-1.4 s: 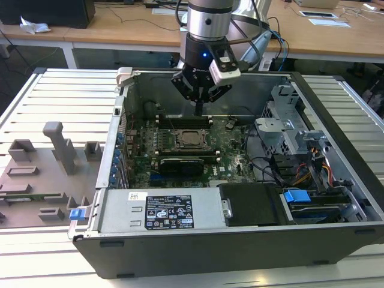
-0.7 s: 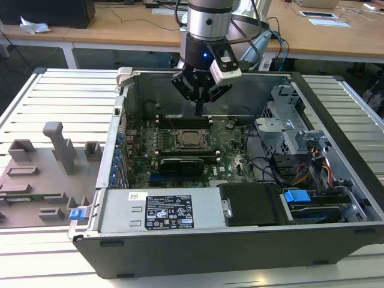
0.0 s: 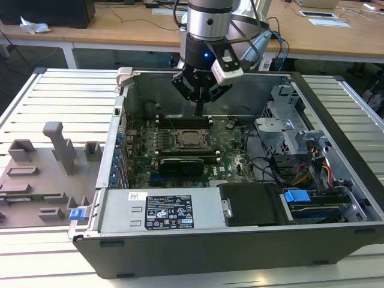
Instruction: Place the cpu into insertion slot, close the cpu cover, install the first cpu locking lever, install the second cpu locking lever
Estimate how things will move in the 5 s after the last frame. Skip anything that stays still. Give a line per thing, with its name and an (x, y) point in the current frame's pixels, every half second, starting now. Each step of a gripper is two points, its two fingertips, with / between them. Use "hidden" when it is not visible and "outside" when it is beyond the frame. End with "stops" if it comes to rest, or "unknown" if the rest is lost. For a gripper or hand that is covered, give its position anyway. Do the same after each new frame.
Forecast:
gripper: (199, 115)/(198, 115) (199, 115)/(199, 115) (199, 114)/(198, 114) (198, 112)/(198, 112) (198, 111)/(198, 111) (198, 111)/(198, 111) (195, 111)/(194, 111) (190, 111)/(190, 111) (185, 111)/(185, 111) (181, 111)/(181, 111) (179, 111)/(178, 111)

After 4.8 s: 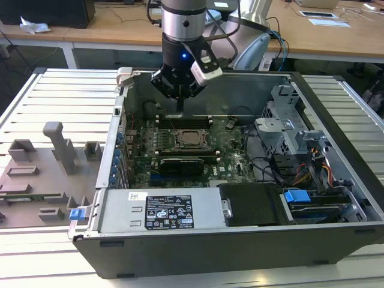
gripper: (180, 111)/(180, 111) (176, 111)/(176, 111) (171, 111)/(171, 111) (166, 111)/(166, 111) (162, 112)/(162, 112) (161, 113)/(160, 113) (160, 112)/(160, 112) (163, 112)/(163, 112) (167, 112)/(167, 112) (172, 112)/(171, 112) (175, 112)/(175, 112)

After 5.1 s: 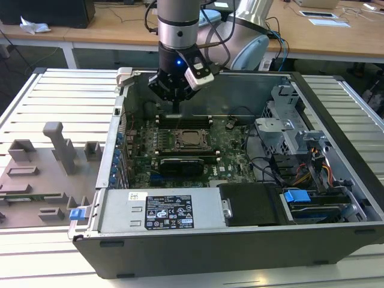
metal cpu locking lever: (179, 122) (188, 124) stops
gripper: (176, 112)/(176, 112) (179, 112)/(179, 112) (181, 112)/(181, 112) (182, 113)/(182, 113) (182, 114)/(182, 114) (182, 115)/(182, 115) (182, 116)/(182, 116) (182, 118)/(181, 118) (181, 120)/(181, 120) (181, 122)/(181, 122) (182, 123)/(181, 123)

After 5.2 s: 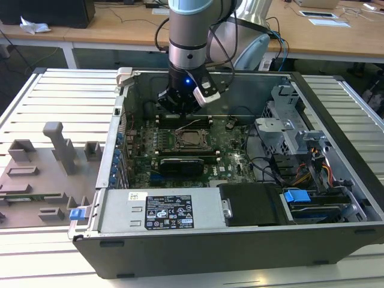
gripper: (182, 124)/(182, 124) (184, 124)/(184, 124) (187, 124)/(186, 124) (190, 126)/(190, 126) (192, 127)/(192, 127) (194, 128)/(193, 128) (193, 128)/(193, 128) (194, 127)/(194, 127) (194, 125)/(194, 125) (195, 120)/(194, 120) (195, 116)/(195, 116)

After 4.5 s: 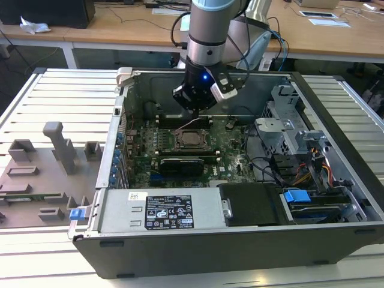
gripper: (195, 120)/(194, 120) (195, 116)/(195, 116) (196, 113)/(195, 113) (196, 112)/(196, 112) (195, 110)/(195, 110) (189, 116)/(189, 116) (187, 122)/(187, 122) (188, 124)/(187, 124) (191, 126)/(191, 126) (193, 128)/(193, 128) (194, 130)/(194, 130)

